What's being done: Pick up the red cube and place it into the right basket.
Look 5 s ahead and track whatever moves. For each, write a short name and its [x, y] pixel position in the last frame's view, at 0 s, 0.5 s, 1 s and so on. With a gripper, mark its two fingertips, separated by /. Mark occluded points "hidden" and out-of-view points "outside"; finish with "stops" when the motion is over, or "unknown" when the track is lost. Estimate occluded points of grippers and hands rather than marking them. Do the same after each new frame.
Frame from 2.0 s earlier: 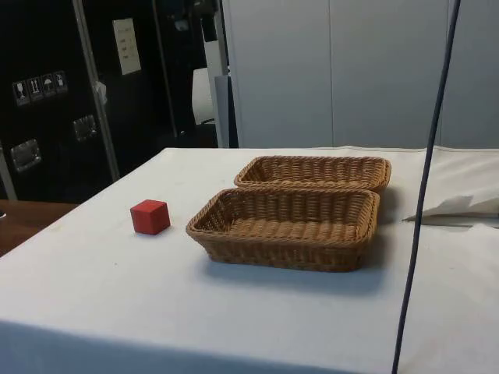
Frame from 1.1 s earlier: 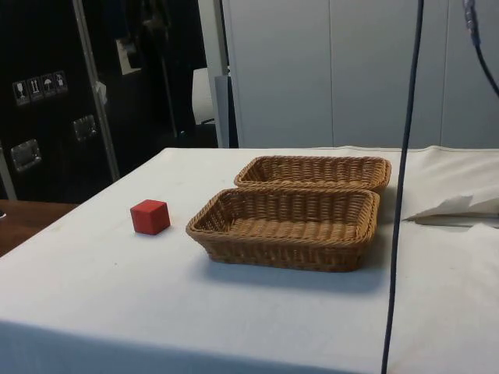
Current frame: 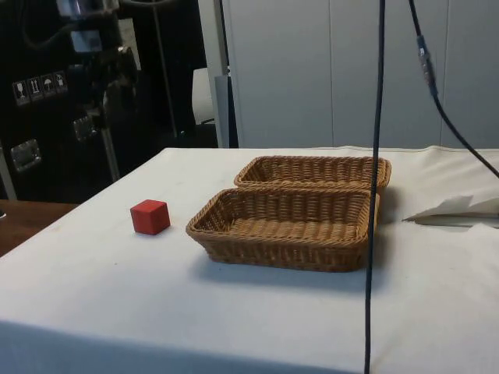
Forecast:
red cube: [150, 217] [150, 217] [150, 217] [150, 217] [150, 217] [150, 217] [155, 213] [148, 196] [149, 173] [160, 144] [179, 118]
black two-finger gripper: [100, 129]/[133, 110] [109, 153]/[143, 134] [117, 183]/[147, 164] [126, 204]/[155, 184] [136, 219]/[164, 199] [138, 225]/[166, 206] [146, 227]/[161, 210] [137, 209]/[155, 192] [138, 187]/[156, 170] [150, 158]/[168, 141] [169, 131]/[186, 115]

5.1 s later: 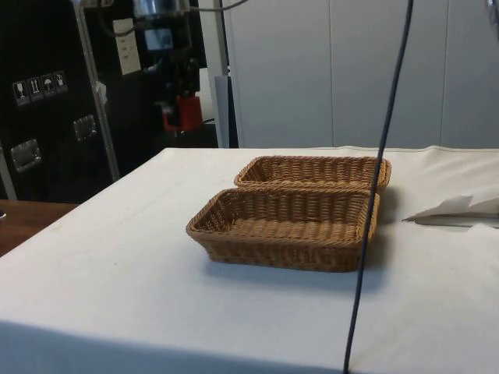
red cube: [182, 113] [205, 104] [231, 105] [256, 116] [277, 132] [298, 149] [313, 162] [324, 174] stops
black two-finger gripper: [173, 125]/[189, 111] [198, 116]/[212, 102] [225, 118]/[235, 103] [251, 129]/[258, 113] [273, 146]/[278, 129] [296, 162]/[299, 146] [310, 174]/[313, 158] [321, 184]/[325, 167] [318, 185]/[323, 163] [309, 178]/[315, 158] [288, 167]/[295, 149]

